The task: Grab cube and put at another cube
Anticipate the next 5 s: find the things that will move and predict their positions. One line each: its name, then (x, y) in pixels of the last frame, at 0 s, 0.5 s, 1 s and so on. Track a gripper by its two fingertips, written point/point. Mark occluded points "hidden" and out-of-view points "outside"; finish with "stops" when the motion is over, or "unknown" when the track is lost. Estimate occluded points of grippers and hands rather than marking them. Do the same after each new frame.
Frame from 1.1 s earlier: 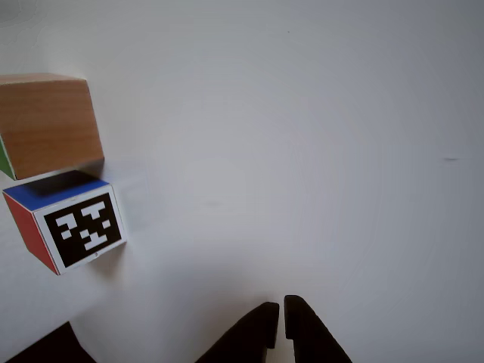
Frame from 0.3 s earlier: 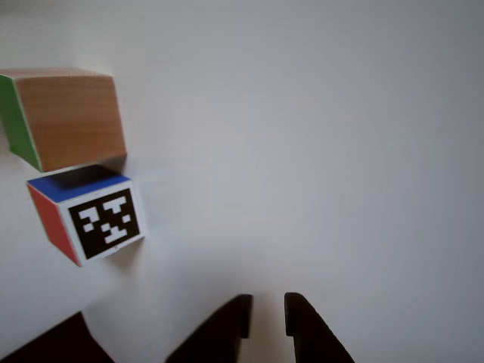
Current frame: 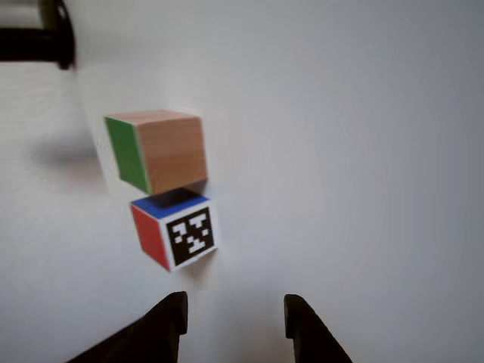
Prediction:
wooden cube with green face: (157, 150) (251, 148) (197, 199) (179, 283) (204, 344) (200, 319) (205, 319) stops
gripper: (182, 292)/(290, 295) (125, 294)/(292, 292) (67, 306)/(292, 291) (61, 306)/(292, 290) (60, 306)/(292, 290) (104, 295)/(293, 289) (116, 292)/(292, 289) (121, 291)/(292, 289) stops

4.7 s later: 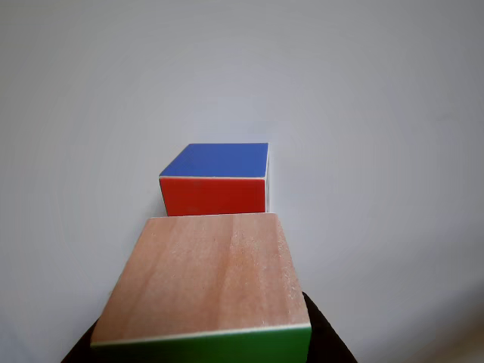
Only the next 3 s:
wooden cube with green face: (206, 318) (206, 318) (206, 318) (188, 293) (212, 160) (154, 204) (96, 248)
gripper: (121, 291)/(292, 289) (121, 291)/(292, 289) (121, 291)/(292, 289) (88, 299)/(293, 290) (70, 304)/(292, 290) (172, 303)/(291, 293) (273, 302)/(290, 296)

